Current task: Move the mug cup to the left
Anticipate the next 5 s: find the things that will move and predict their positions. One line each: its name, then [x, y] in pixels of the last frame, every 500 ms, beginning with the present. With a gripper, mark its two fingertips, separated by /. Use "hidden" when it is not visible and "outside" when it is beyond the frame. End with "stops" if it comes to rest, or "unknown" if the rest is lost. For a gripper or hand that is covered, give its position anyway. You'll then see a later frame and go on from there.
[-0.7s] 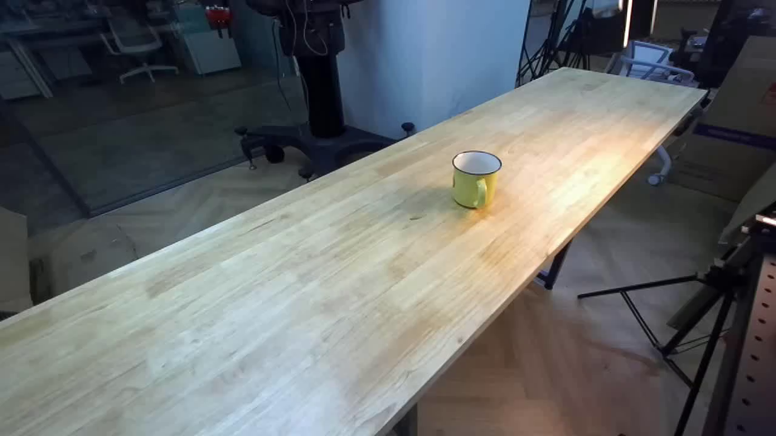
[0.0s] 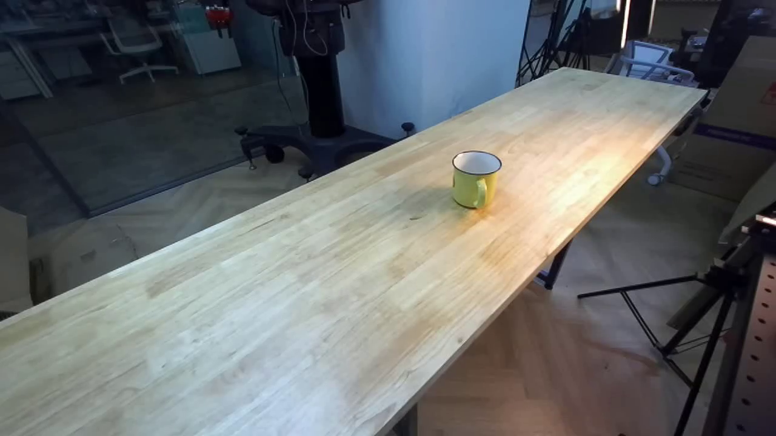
gripper: [631, 36]/[605, 49] [565, 3]/[530, 27] outside/[493, 11] [519, 36]/[487, 47] [522, 47]/[491, 56] [518, 70]/[490, 78] [485, 101]/[458, 111] [470, 134]/[442, 146] [470, 145]/[444, 157] [476, 158]/[450, 170] [486, 166]/[461, 179]

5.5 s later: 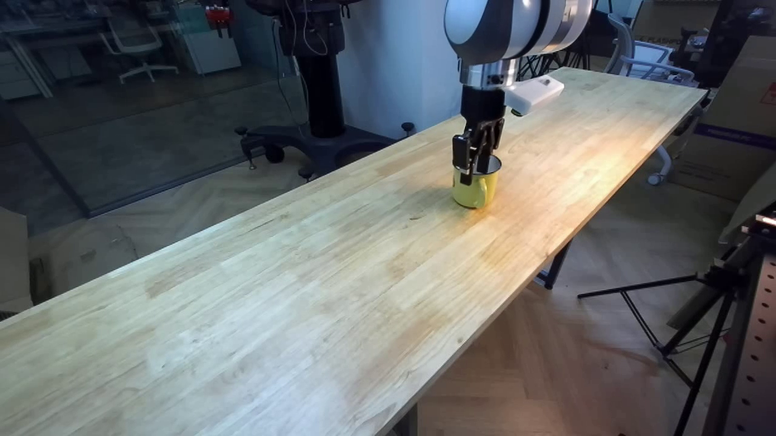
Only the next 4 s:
yellow mug: [475, 179] [479, 178] [481, 177] [480, 177] [458, 181] [418, 185] [393, 188] stops
gripper: [482, 172]/[467, 183] [474, 178]/[471, 181] [474, 176]/[472, 179] [474, 175]/[472, 177] [451, 179]/[449, 181] [409, 186]/[407, 189] [384, 189]/[383, 192] [380, 183]/[374, 194] [376, 168]/[360, 194]

